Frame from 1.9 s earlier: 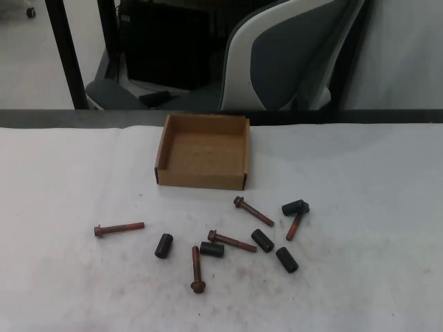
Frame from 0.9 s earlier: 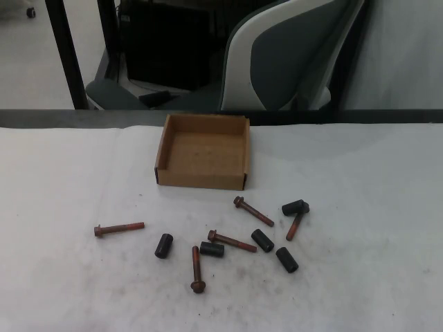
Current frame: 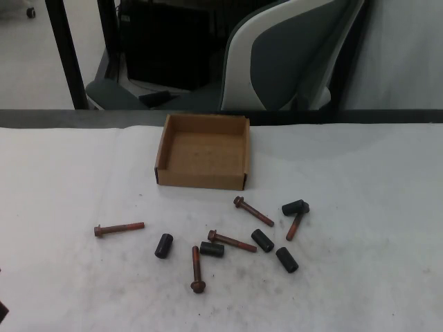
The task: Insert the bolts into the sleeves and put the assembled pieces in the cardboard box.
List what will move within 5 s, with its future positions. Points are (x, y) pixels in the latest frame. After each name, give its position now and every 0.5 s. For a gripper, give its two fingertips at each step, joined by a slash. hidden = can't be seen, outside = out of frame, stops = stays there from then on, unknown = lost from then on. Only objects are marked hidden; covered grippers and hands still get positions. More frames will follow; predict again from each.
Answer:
left gripper: outside (15, 325)/(7, 331) (22, 313)/(18, 310) (55, 261)/(51, 256) (89, 210)/(84, 202) (104, 210)/(102, 201) (109, 206)/(107, 197) (111, 206)/(109, 197) (112, 203)/(109, 194) (116, 174)/(120, 167) (128, 228)/(132, 221)
right gripper: outside outside outside outside (302, 249)/(298, 239) (295, 262)/(291, 253) (290, 252)/(285, 243) (289, 270)/(294, 259) (281, 275)/(296, 264) (285, 273)/(294, 262) (285, 273)/(294, 262)

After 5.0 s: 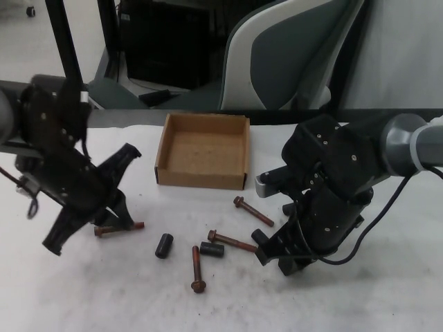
rusty bolt: (118, 228) (118, 228) (118, 228) (118, 228) (118, 228) (118, 226) (118, 226) (118, 230) (114, 174) (111, 147) (121, 164)
left gripper: (128, 228)/(132, 221) (129, 225)/(134, 219) (130, 222)/(135, 217) (125, 223)/(130, 216) (111, 232)/(116, 218) (114, 236)/(118, 222) (113, 235)/(117, 223) (113, 235)/(118, 227) (111, 175)/(118, 167) (109, 146)/(116, 138) (124, 162)/(127, 153)
right gripper: (285, 273)/(294, 262) (287, 276)/(296, 265) (288, 280)/(297, 269) (289, 282)/(298, 270) (289, 282)/(298, 270) (289, 282)/(298, 270) (289, 282)/(298, 270) (289, 282)/(298, 270) (296, 274)/(304, 263) (308, 209)/(312, 196) (272, 254)/(276, 240)

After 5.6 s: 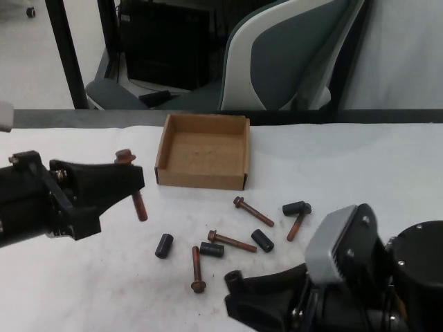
rusty bolt: (133, 184) (145, 167) (158, 170) (167, 171) (176, 172) (174, 169) (176, 167) (175, 165) (191, 164) (232, 128) (236, 110)
black sleeve: (236, 286) (177, 276) (181, 216) (182, 216) (184, 216) (185, 212) (187, 204) (184, 189) (193, 169) (230, 120) (233, 102)
left gripper: (143, 182)/(140, 172) (154, 168)/(151, 156) (167, 172)/(163, 160) (177, 172)/(172, 160) (186, 172)/(181, 161) (186, 169)/(181, 158) (187, 167)/(182, 156) (187, 166)/(182, 154) (178, 166)/(157, 153) (155, 198)/(121, 187) (140, 234)/(110, 226)
right gripper: (228, 307)/(233, 291) (170, 295)/(174, 279) (173, 234)/(179, 219) (175, 234)/(180, 219) (176, 234)/(182, 219) (177, 230)/(183, 215) (179, 222)/(184, 207) (174, 206)/(180, 191) (183, 184)/(188, 170) (220, 132)/(226, 122) (227, 114)/(233, 106)

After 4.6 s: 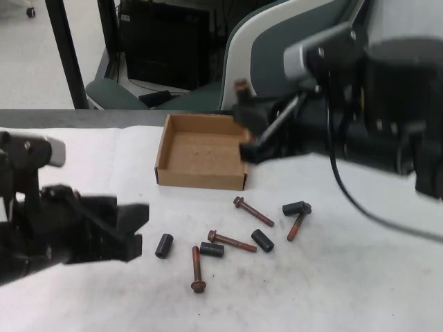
rusty bolt: (245, 111) (233, 109) (208, 133) (220, 158) (225, 164) stops
black sleeve: (244, 102) (230, 102) (205, 127) (216, 153) (221, 162) stops
left gripper: (147, 214)/(116, 204) (138, 239)/(109, 231) (138, 241)/(109, 232) (133, 260)/(104, 251) (130, 274)/(110, 259) (133, 251)/(107, 250) (145, 231)/(117, 229) (158, 225)/(134, 222) (164, 237)/(144, 236) (175, 240)/(155, 237) (170, 253)/(150, 249)
right gripper: (234, 114)/(239, 104) (226, 113)/(232, 106) (201, 134)/(209, 128) (214, 162)/(222, 155) (215, 170)/(232, 159) (233, 130)/(249, 118) (254, 127)/(269, 114) (278, 158)/(292, 144) (307, 203)/(319, 188) (319, 230)/(328, 213) (318, 229)/(327, 212)

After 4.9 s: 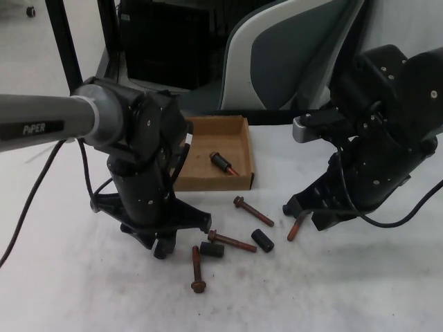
black sleeve: (163, 247) (159, 247) (157, 246) hidden hidden (138, 218) (138, 216) stops
rusty bolt: (298, 221) (298, 221) (298, 221) (298, 221) (298, 221) (298, 221) (298, 221) (301, 221) (313, 224) (322, 228) (325, 229)
black sleeve: (293, 207) (293, 207) (293, 207) (293, 207) (293, 207) (293, 207) (293, 207) (295, 208) (304, 208) (305, 211) (306, 212)
left gripper: (170, 252)/(150, 248) (167, 256)/(148, 253) (164, 257)/(148, 255) (163, 260)/(147, 258) (160, 261)/(144, 259) (147, 255)/(134, 253) (142, 251)/(130, 249) stops
right gripper: (318, 229)/(327, 212) (319, 226)/(329, 210) (313, 218)/(328, 208) (303, 230)/(325, 225) (296, 235)/(323, 237) (303, 214)/(327, 224) (294, 210)/(318, 222) (291, 224)/(316, 233) (305, 228)/(326, 237) (314, 229)/(335, 239) (320, 224)/(338, 238)

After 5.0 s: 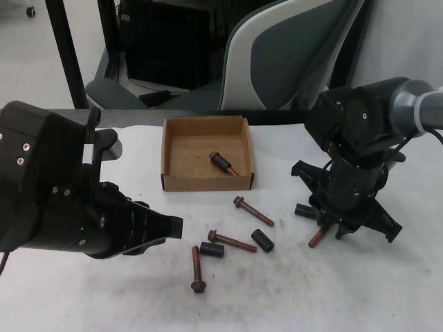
black sleeve: (141, 215) (142, 212) (142, 212) (167, 231) (204, 246) (213, 283) (213, 273) (214, 264) (215, 257) stops
rusty bolt: (325, 229) (325, 229) (327, 230) (343, 189) (354, 175) (291, 198) (262, 204) (233, 210) (216, 212) (217, 210) (217, 209)
left gripper: (144, 250)/(132, 248) (145, 247)/(134, 245) (145, 247)/(134, 245) (181, 246)/(173, 234) (216, 266)/(210, 252) (223, 302)/(217, 288) (225, 292)/(219, 278) (227, 283)/(221, 268) (228, 276)/(222, 261) stops
right gripper: (320, 224)/(338, 238) (316, 226)/(330, 240) (322, 230)/(330, 236) (337, 190)/(347, 194) (346, 172)/(356, 169) (281, 201)/(286, 190) (252, 207)/(257, 196) (224, 214)/(228, 202) (206, 217)/(211, 205) (207, 215)/(212, 203) (207, 213)/(213, 202)

